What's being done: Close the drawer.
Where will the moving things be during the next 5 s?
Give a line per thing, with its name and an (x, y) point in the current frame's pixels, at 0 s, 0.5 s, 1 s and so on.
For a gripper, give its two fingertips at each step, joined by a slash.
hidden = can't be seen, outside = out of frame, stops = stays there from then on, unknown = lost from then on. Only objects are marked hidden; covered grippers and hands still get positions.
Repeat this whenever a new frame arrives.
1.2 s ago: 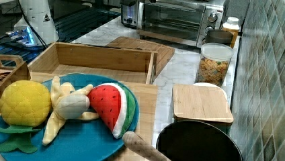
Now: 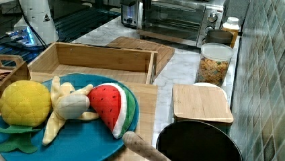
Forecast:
wooden drawer with black handle: (94, 68) (94, 68) (94, 68) (94, 68) (94, 68) (94, 70) (91, 74) (87, 82) (82, 90) hidden hidden
black robot gripper: (147, 10)/(149, 7) (141, 20)/(144, 17) (136, 31)/(138, 27) (130, 40)/(133, 36) (125, 49)/(127, 44) (116, 52)/(119, 46) (110, 56)/(113, 50) (108, 63)/(110, 57) (105, 69)/(108, 64) (100, 77)/(104, 71) (98, 82)/(103, 75)

